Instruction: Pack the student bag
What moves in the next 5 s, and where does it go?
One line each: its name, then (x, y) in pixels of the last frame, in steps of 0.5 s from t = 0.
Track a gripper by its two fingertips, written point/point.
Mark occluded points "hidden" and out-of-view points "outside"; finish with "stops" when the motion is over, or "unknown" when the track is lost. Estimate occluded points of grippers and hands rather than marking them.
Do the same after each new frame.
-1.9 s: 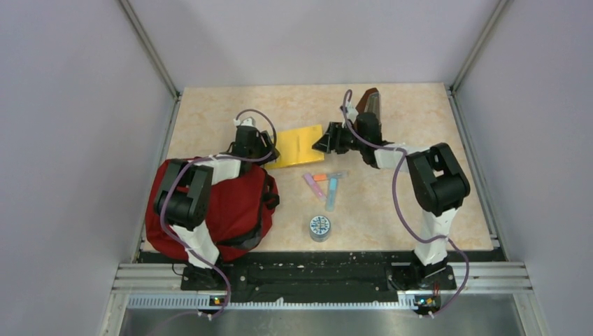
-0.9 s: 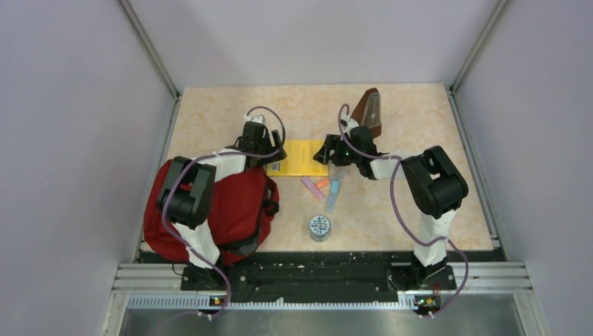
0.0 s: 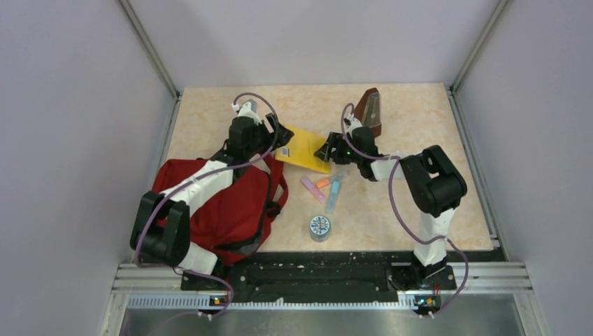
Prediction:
yellow notebook: (306, 149) (298, 162) (291, 172) (290, 171) (290, 171) (290, 171) (290, 168) (292, 160) (289, 158) (262, 181) (239, 216)
robot's left gripper: (278, 140)/(294, 134) (276, 158)/(291, 152) (251, 179)/(268, 172) (242, 171)/(264, 167) (231, 183)/(255, 181) (240, 191)/(264, 193) (247, 200)/(272, 203) (249, 199)/(261, 200) (231, 182)/(231, 182) (206, 171)/(206, 171) (209, 168)/(209, 168)
robot's right gripper: (314, 154)/(327, 156) (293, 155)/(305, 154) (278, 166)/(290, 162) (294, 182)/(306, 185) (284, 181)/(296, 190) (281, 183)/(292, 194) (280, 176)/(289, 187) (287, 174)/(288, 176) (290, 167)/(291, 168) (264, 212)/(266, 211) (251, 233)/(253, 231)

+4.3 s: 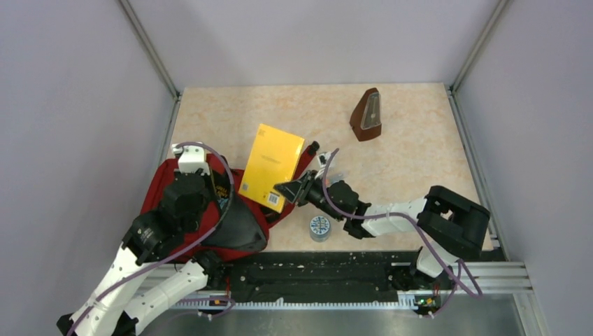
yellow notebook: (271, 167) (248, 202) (231, 207) (218, 196) (212, 199) (217, 208) (217, 208) (217, 209) (217, 211) (217, 212) hidden
robot's left gripper: (211, 173)/(211, 173) (207, 169)/(207, 169) (212, 167)/(212, 167) (221, 168)/(221, 168) (222, 170)/(222, 170) (221, 169)/(221, 169) (224, 171)/(224, 171) (224, 170)/(224, 170) (229, 172)/(229, 172) (254, 181)/(274, 194) (246, 166)/(273, 168)
robot's right gripper: (275, 185)/(277, 184) (258, 230)/(260, 228) (240, 225)/(241, 223) (216, 205)/(218, 204) (221, 212)/(234, 201) (247, 200)/(259, 181) (243, 174)/(250, 161) (234, 168)/(238, 160) (242, 166)/(243, 166) (256, 174)/(257, 173) (271, 175)/(271, 175)

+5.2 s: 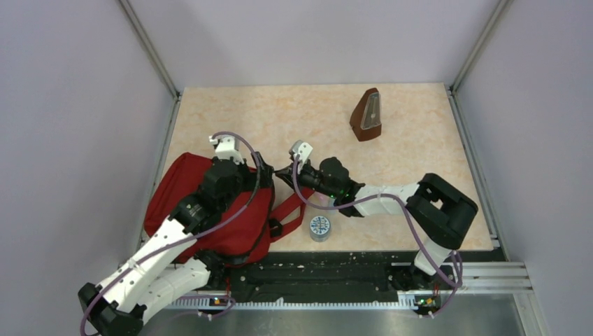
robot's left gripper: (246, 170)/(271, 167) (248, 166)/(270, 159) (256, 177)/(277, 171) (267, 177)/(268, 177) (264, 173)/(264, 173) (262, 169)/(262, 169) (262, 169)/(262, 169) (261, 169)/(261, 169) (260, 168)/(260, 168) (252, 163)/(252, 163) (234, 147)/(250, 141)
robot's right gripper: (276, 172)/(276, 171) (284, 178)/(284, 178) (282, 180)/(283, 180) (280, 188)/(281, 187) (283, 197)/(283, 197) (284, 196)/(293, 182) (278, 200)/(288, 180) (274, 186)/(274, 185) (277, 204)/(277, 203) (270, 238)/(270, 237) (266, 237)/(266, 237)

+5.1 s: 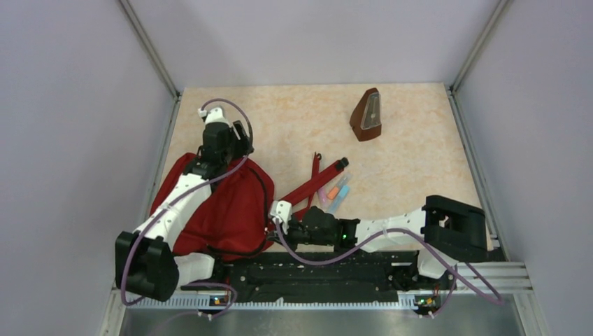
red backpack: (214, 206) (213, 205) (213, 204) (215, 202) (219, 195) (219, 189) stops
robot's left gripper: (233, 147)/(251, 141) (250, 186)/(269, 184) (265, 209)/(276, 209) (274, 200)/(274, 200) (268, 159)/(268, 159) (253, 134)/(258, 132) (244, 150)/(261, 146) (255, 171)/(273, 167) (262, 162)/(281, 161) (268, 164)/(272, 164) (270, 165)/(270, 165)
robot's right gripper: (266, 237)/(266, 236) (268, 230)/(268, 229) (268, 230)/(268, 229) (270, 227)/(270, 226) (263, 221)/(263, 221) (257, 228)/(257, 227) (281, 197)/(287, 189) (274, 193)/(286, 178) (274, 193)/(284, 180) (275, 187)/(275, 187) (272, 199)/(272, 198)

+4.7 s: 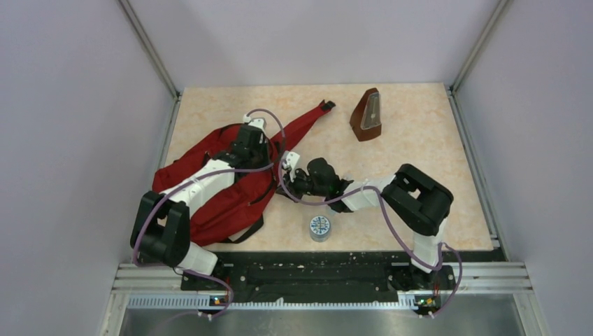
robot's left gripper: (270, 164)/(270, 164) (270, 164)/(270, 164) (270, 161)/(272, 161) (263, 168)/(278, 169) (262, 186)/(271, 187) (263, 187)/(271, 188) (266, 190)/(273, 191) (267, 193)/(274, 194) (273, 195)/(275, 195) (270, 190)/(270, 190) (261, 197)/(261, 197)
robot's right gripper: (275, 191)/(275, 190) (266, 209)/(266, 209) (264, 224)/(265, 221) (288, 183)/(299, 175) (279, 177)/(288, 172) (278, 177)/(287, 172) (275, 176)/(284, 172) (273, 178)/(282, 174) (272, 180)/(275, 179) (274, 178)/(275, 177) (275, 171)/(276, 171)

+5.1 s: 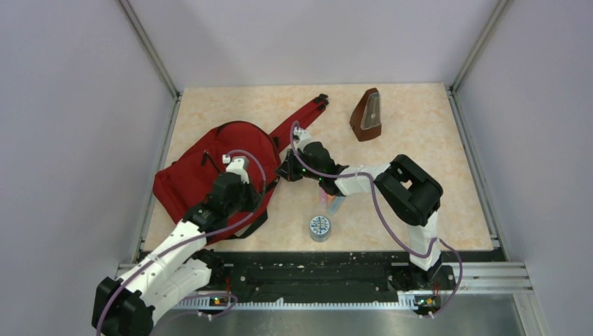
red backpack: (219, 182) (219, 182) (219, 182) (219, 182) (219, 182) (220, 181) (225, 176) (230, 170) (234, 169) (234, 169) (240, 166)
robot's left gripper: (261, 197)/(261, 197) (261, 190)/(272, 190) (264, 187)/(272, 187) (266, 188)/(271, 188) (272, 188)/(272, 188) (267, 191)/(267, 191) (257, 195)/(257, 195) (249, 195)/(265, 193) (237, 157)/(260, 156) (222, 166)/(247, 164) (221, 165)/(246, 164)
robot's right gripper: (275, 171)/(276, 171) (275, 170)/(275, 170) (274, 170)/(275, 170) (274, 171)/(274, 171) (274, 170)/(275, 170) (277, 166)/(277, 166) (277, 161)/(278, 161) (283, 144)/(283, 143) (289, 141)/(306, 134) (279, 184)/(292, 180) (274, 182)/(279, 180)

